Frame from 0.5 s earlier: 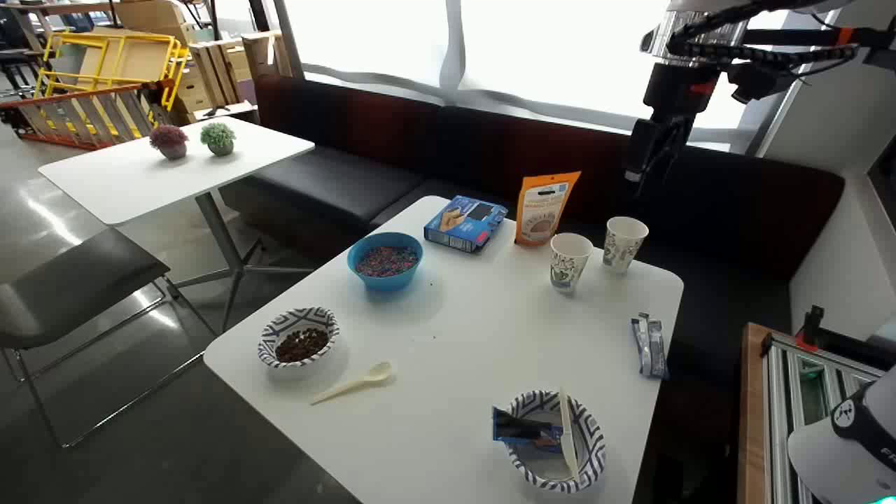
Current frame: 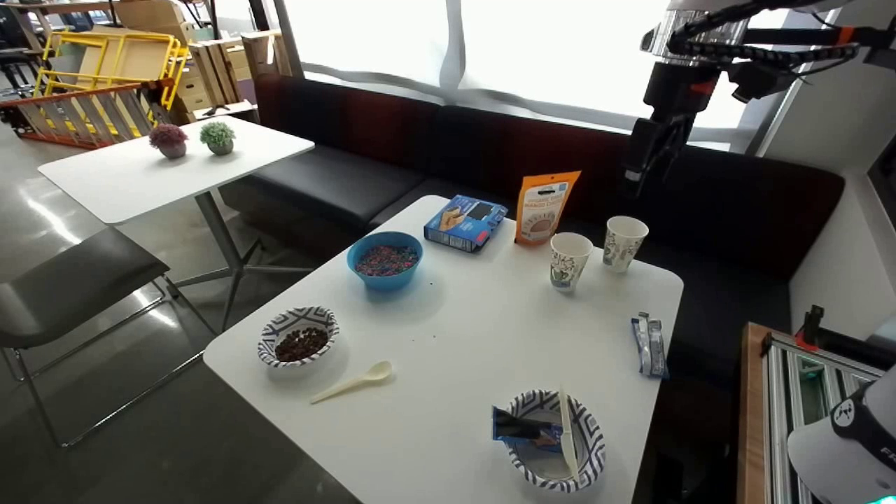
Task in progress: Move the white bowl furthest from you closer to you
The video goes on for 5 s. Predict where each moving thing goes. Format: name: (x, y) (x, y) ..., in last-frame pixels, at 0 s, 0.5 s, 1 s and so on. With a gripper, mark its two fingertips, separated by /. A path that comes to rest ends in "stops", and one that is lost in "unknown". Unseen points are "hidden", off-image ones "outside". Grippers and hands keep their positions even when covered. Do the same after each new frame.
gripper: (655, 182)/(631, 196) (639, 182)/(617, 198) (515, 185)/(502, 215) (407, 204)/(406, 242) (341, 254)/(358, 294) (314, 306)/(345, 339) (310, 326)/(343, 355) (309, 325)/(342, 354) (308, 330)/(341, 358) (304, 343)/(331, 365) (307, 351)/(317, 360)

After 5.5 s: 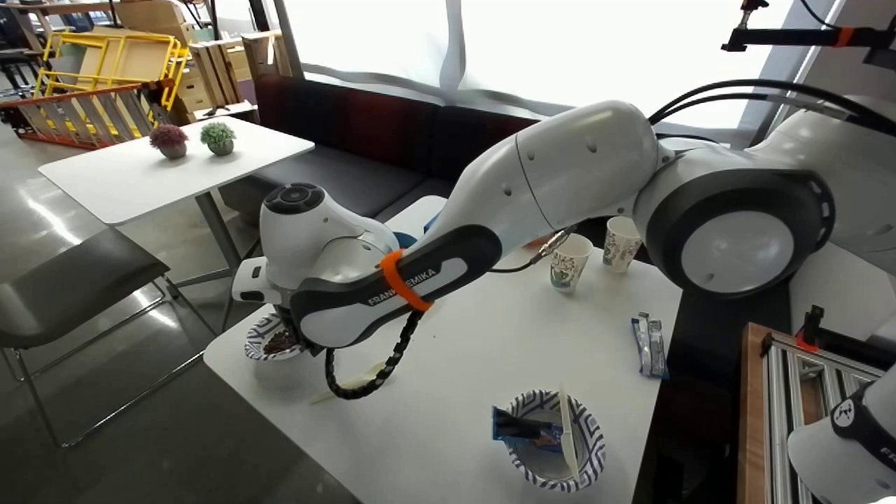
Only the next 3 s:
white patterned bowl of brown food: (284, 333) (294, 322) (332, 318) (399, 316) hidden (493, 294) (489, 295)
gripper: (304, 346)/(306, 348) (308, 339)/(310, 341) (341, 344)/(341, 347) (406, 350)/(406, 353) (468, 334)/(467, 337) (476, 312)/(475, 315) (483, 296)/(473, 318)

